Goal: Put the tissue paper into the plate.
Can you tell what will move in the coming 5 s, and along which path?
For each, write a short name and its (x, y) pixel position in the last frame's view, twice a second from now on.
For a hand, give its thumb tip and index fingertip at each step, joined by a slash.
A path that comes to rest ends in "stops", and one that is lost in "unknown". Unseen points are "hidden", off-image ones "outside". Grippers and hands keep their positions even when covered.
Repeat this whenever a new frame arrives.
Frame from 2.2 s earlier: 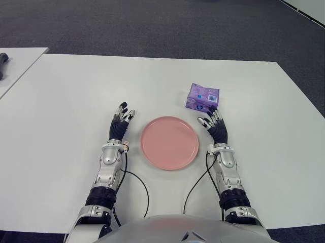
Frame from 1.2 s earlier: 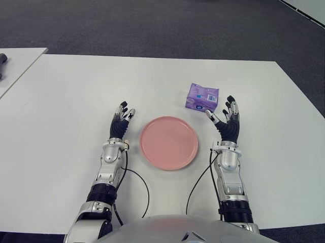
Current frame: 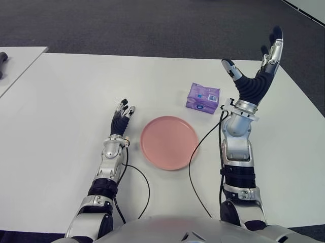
right robot hand: (223, 60)/(278, 27) (223, 60)/(278, 27) (209, 69)/(247, 38) (195, 77)/(216, 48) (180, 85)/(185, 59) (182, 86)/(187, 60) (185, 86)/(191, 62) (188, 86)/(195, 64) (187, 87)/(194, 66) (186, 94)/(194, 75) (184, 102)/(191, 83)

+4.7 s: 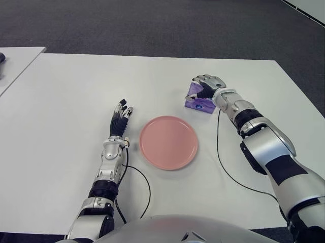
purple tissue pack: (203, 98) (203, 99) (205, 100) (207, 101) (211, 102) (216, 102) stops
right robot hand: (186, 98)/(193, 79) (183, 104)/(190, 86) (185, 105)/(192, 87) (187, 107)/(194, 88) (191, 107)/(199, 89) (196, 107)/(204, 90) (196, 108)/(205, 91) (196, 107)/(206, 91) (197, 105)/(207, 89) (200, 104)/(210, 87) (200, 106)/(211, 89)

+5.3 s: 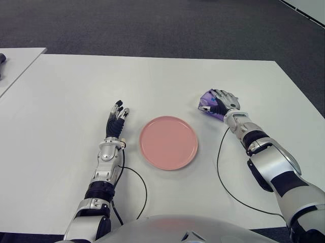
right robot hand: (199, 108)/(210, 91) (199, 108)/(210, 91) (199, 108)/(210, 91) (199, 108)/(211, 91) (198, 110)/(210, 92) (197, 111)/(210, 93) (197, 112)/(209, 93) (198, 113)/(209, 93) stops

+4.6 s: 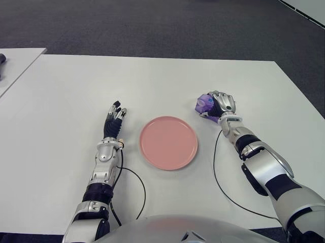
purple tissue pack: (212, 107) (211, 107) (210, 107) (207, 104) (189, 82) (167, 86) (156, 113) (158, 127) (162, 128) (165, 124) (168, 127)
right robot hand: (200, 115)/(208, 93) (199, 115)/(207, 93) (198, 114)/(206, 93) (194, 110)/(205, 90) (174, 91)/(184, 62) (154, 103)/(157, 65) (148, 133)/(141, 93) (152, 146)/(142, 110) (155, 145)/(146, 113) (156, 139)/(151, 110) (160, 142)/(152, 114)

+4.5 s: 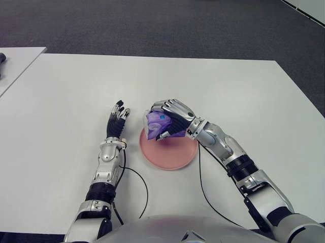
purple tissue pack: (165, 124) (168, 127) (172, 131) (175, 135) (180, 139) (181, 141) (179, 140) (175, 138) (174, 137) stops
right robot hand: (156, 139)/(151, 110) (160, 142)/(152, 114) (164, 145)/(152, 118) (168, 149)/(153, 121) (174, 154)/(154, 126) (174, 156)/(155, 128) (171, 155)/(154, 125) (168, 153)/(153, 121) (166, 153)/(152, 121) (167, 148)/(152, 116) (169, 117)/(160, 78)

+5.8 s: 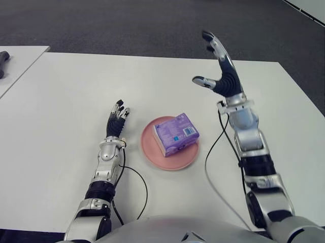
right robot hand: (193, 79)/(203, 34) (208, 80)/(222, 50) (200, 102)/(216, 76) (198, 102)/(215, 80) (198, 101)/(215, 80) (197, 101)/(214, 80) (196, 101)/(213, 80) stops

